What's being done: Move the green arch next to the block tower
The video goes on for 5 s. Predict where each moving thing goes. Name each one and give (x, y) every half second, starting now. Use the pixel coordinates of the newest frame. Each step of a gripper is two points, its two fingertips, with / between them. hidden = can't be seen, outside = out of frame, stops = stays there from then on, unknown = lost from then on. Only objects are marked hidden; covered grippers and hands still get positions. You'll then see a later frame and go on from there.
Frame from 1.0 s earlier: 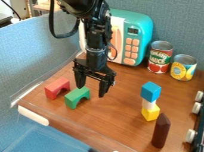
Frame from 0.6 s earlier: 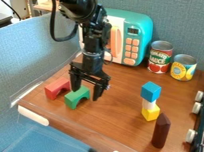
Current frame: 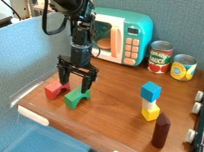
green arch block: (77, 97) (77, 97) (77, 97) (76, 97) (84, 101) (93, 106) (101, 115) (104, 125) (108, 115) (115, 109) (113, 108)
black robot gripper: (63, 85)/(83, 93) (68, 89)/(87, 97) (68, 92)/(86, 100) (61, 94)/(80, 103) (70, 100)/(87, 108) (83, 106)/(99, 113) (92, 117)/(107, 123) (94, 129)/(111, 134) (99, 120)/(116, 123) (106, 113)/(123, 116) (103, 113)/(121, 116)

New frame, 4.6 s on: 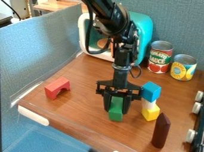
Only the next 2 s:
green arch block: (117, 107) (112, 108) (107, 108) stops
black robot gripper: (108, 112)/(124, 114) (102, 114)/(120, 117) (96, 116)/(115, 119) (95, 106)/(119, 110) (95, 92)/(122, 97)

